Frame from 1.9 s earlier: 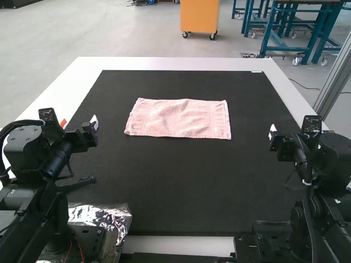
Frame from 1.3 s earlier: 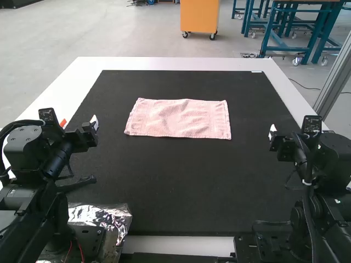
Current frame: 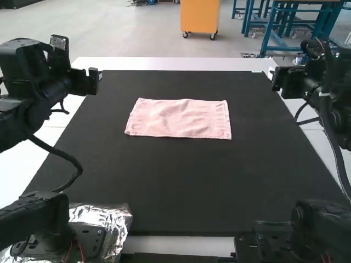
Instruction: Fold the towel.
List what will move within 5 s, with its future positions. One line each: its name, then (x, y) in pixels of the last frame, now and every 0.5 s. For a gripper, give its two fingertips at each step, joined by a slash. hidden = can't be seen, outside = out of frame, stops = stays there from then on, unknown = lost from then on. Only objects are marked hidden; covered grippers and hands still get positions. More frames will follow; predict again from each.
robot's left gripper: (65, 65)/(97, 69) (95, 108)/(119, 109) (104, 107)/(125, 107) (111, 106)/(131, 106) (117, 106)/(136, 106) (121, 106)/(140, 106) (124, 107)/(141, 108) (133, 107)/(133, 107) (134, 101)/(134, 101) (127, 97)/(127, 97) (122, 98)/(122, 98)
robot's right gripper: (272, 68)/(304, 63) (246, 105)/(268, 104) (224, 109)/(244, 108) (219, 112)/(237, 110) (217, 109)/(234, 108) (218, 107)/(235, 105) (219, 109)/(236, 106) (226, 108)/(226, 108) (224, 105)/(224, 105) (225, 101)/(225, 101) (228, 99)/(228, 99)

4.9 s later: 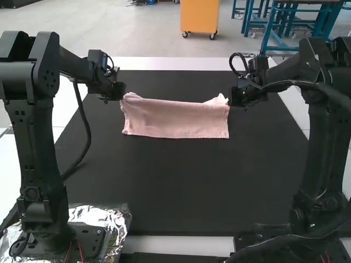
pink towel: (175, 118) (175, 124) (175, 128) (175, 129) (175, 129) (176, 128) (177, 126) (178, 124) (173, 124) (167, 123) (162, 123)
robot's left gripper: (123, 98)/(123, 98) (120, 108)/(120, 108) (119, 120)/(119, 120) (110, 120)/(130, 121) (110, 112)/(130, 112) (109, 111)/(130, 110) (108, 104)/(129, 103) (106, 100)/(127, 99) (101, 99)/(123, 98) (100, 106)/(121, 105) (99, 106)/(121, 105)
robot's right gripper: (227, 100)/(227, 100) (229, 111)/(229, 111) (230, 124)/(231, 124) (221, 122)/(239, 122) (220, 127)/(237, 126) (219, 128)/(228, 127) (230, 123)/(230, 123) (210, 111)/(210, 111) (183, 116)/(183, 116) (165, 114)/(165, 114) (155, 111)/(155, 111)

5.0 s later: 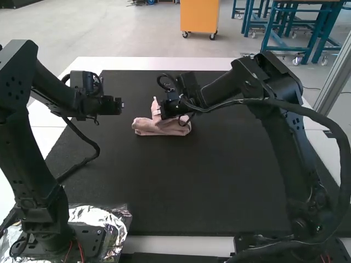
robot's left gripper: (99, 106)/(121, 105) (97, 105)/(119, 104) (96, 99)/(118, 98) (95, 102)/(117, 100) (92, 94)/(115, 92) (84, 63)/(111, 61) (58, 29)/(92, 29) (3, 13)/(49, 16) (0, 33)/(49, 39) (57, 100)/(91, 103) (61, 124)/(91, 118)
robot's right gripper: (155, 111)/(155, 111) (144, 114)/(153, 112) (158, 91)/(158, 91) (161, 114)/(161, 114) (158, 124)/(158, 124) (166, 71)/(170, 71) outside outside (333, 31)/outside (284, 95)/(319, 94) (278, 126)/(309, 127)

